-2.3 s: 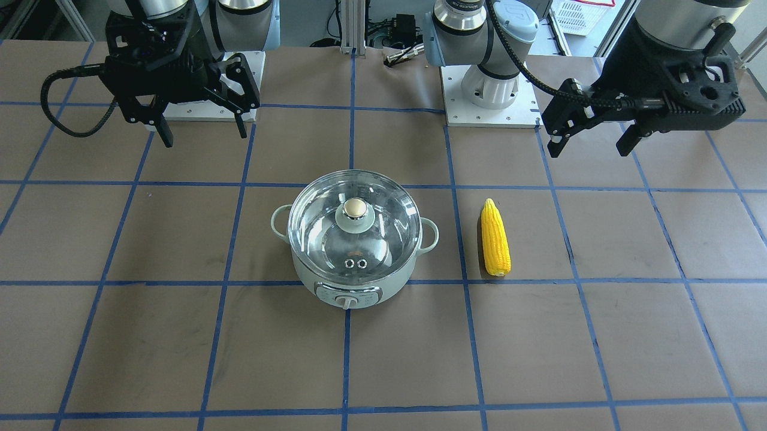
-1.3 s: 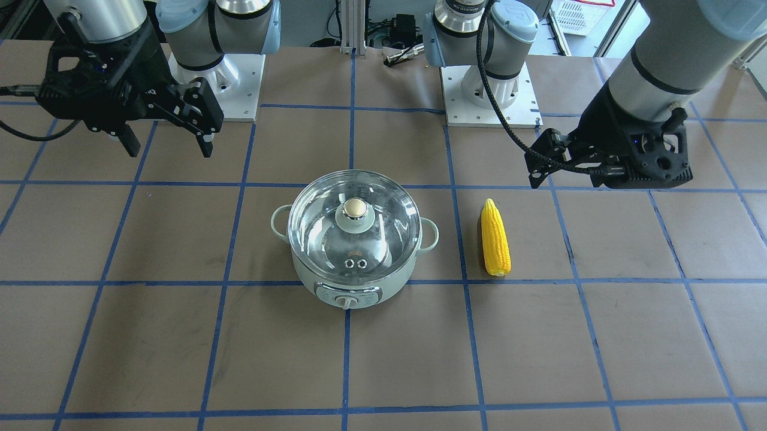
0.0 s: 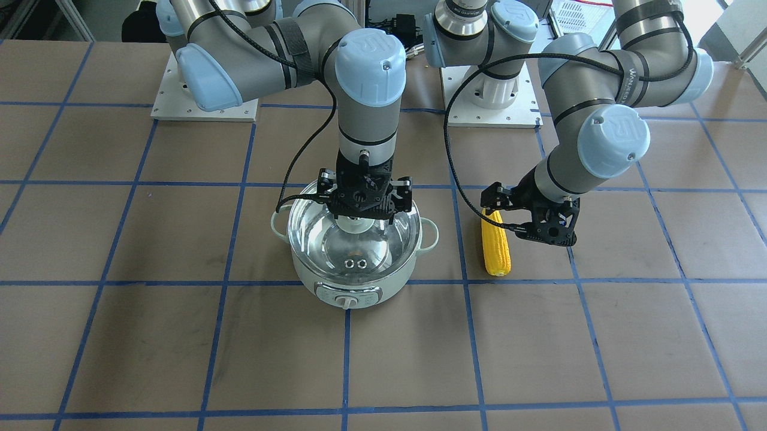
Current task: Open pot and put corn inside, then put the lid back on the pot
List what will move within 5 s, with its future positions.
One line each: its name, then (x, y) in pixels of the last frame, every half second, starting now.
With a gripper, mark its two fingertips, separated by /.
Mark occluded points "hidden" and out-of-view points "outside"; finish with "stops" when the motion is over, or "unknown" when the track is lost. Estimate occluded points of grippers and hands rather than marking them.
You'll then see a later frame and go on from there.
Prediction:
glass pot lid: (355, 223) (356, 223) (327, 215) (289, 205) (192, 196) (119, 190) (115, 190) (111, 190) stops
yellow corn cob: (495, 238) (495, 238) (495, 238) (495, 238) (495, 238) (498, 237) (506, 233) (513, 229) (488, 213) (460, 196) (421, 191)
robot's left gripper: (534, 219)/(490, 212) (525, 220)/(484, 211) (521, 228)/(481, 219) (516, 241)/(477, 232) (514, 246)/(476, 238) (513, 248)/(476, 240) (506, 246)/(483, 242) (523, 238)/(504, 236) (549, 209)/(534, 211) (507, 200)/(491, 203) (421, 190)/(403, 189)
robot's right gripper: (387, 225)/(337, 219) (379, 224)/(340, 219) (366, 219)/(340, 216) (323, 198)/(293, 197) (183, 180)/(148, 180) (121, 175)/(84, 174) (117, 174)/(80, 173) stops

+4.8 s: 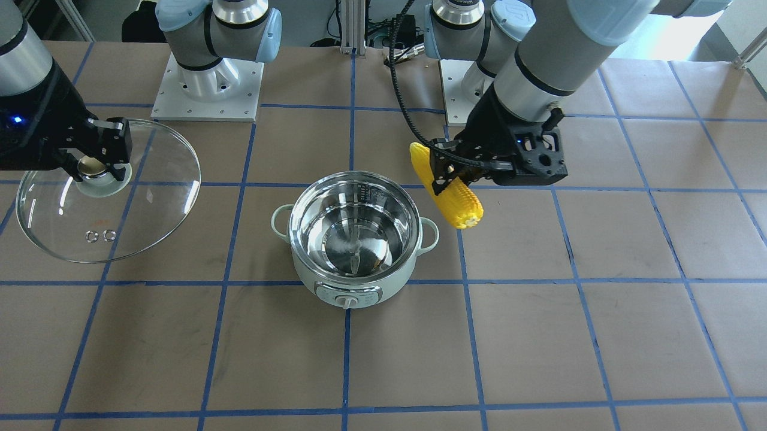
glass pot lid: (109, 190) (108, 190) (108, 190) (108, 190) (109, 190) (111, 190) (153, 193) (220, 198) (298, 206) (360, 213) (357, 219)
yellow corn cob: (446, 187) (394, 195) (379, 209) (363, 223) (360, 231) (360, 238) stops
robot's left gripper: (457, 192)/(440, 193) (403, 198)/(385, 194) (378, 224)/(361, 221) (372, 232)/(356, 229) (366, 228)/(343, 224) (395, 223)/(348, 216) (447, 225)/(396, 220) (542, 217)/(487, 215) (588, 208)/(530, 206) (599, 202)/(538, 200) (602, 177)/(540, 175)
robot's right gripper: (116, 174)/(79, 174) (115, 174)/(78, 174) (115, 174)/(78, 174) (115, 174)/(78, 174) (115, 174)/(78, 174) (116, 175)/(79, 175) (122, 178)/(85, 178) (219, 185)/(185, 184) (343, 191)/(313, 191) (373, 202)/(345, 201) (371, 214)/(345, 213)

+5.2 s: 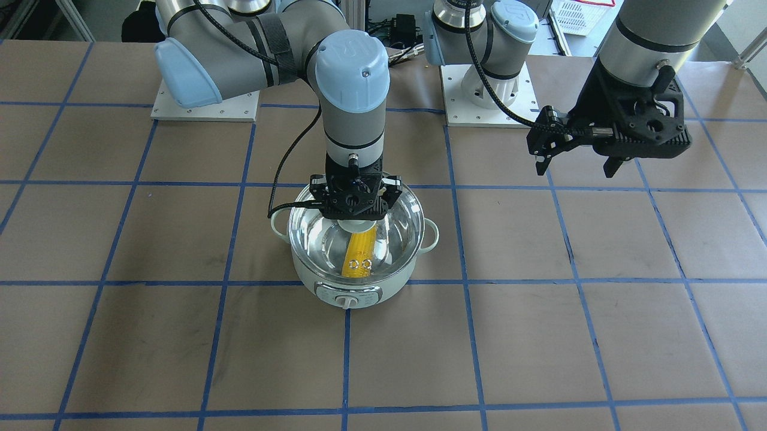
robot's left gripper: (603, 173)/(542, 172) (604, 169)/(542, 170) (591, 168)/(530, 167) (587, 175)/(527, 174) (588, 173)/(528, 172) (591, 170)/(530, 169) (590, 178)/(529, 178) (590, 182)/(529, 181) (589, 183)/(528, 182) (587, 186)/(527, 184) (589, 193)/(528, 192)
robot's right gripper: (369, 220)/(342, 219) (366, 222)/(339, 221) (366, 222)/(340, 220) (366, 222)/(340, 220) (365, 221)/(339, 220) (367, 221)/(341, 220) (368, 221)/(342, 219) (367, 220)/(341, 218) (366, 220)/(340, 218) (371, 220)/(334, 218) (371, 208)/(318, 207)

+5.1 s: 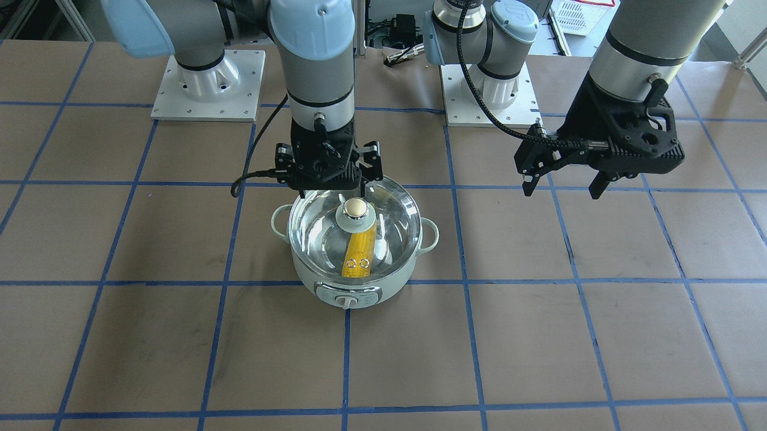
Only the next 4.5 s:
robot's right gripper: (359, 197)/(304, 197) (239, 147)/(170, 151) (165, 130)/(89, 133) (165, 131)/(91, 130) (182, 133)/(110, 127) stops

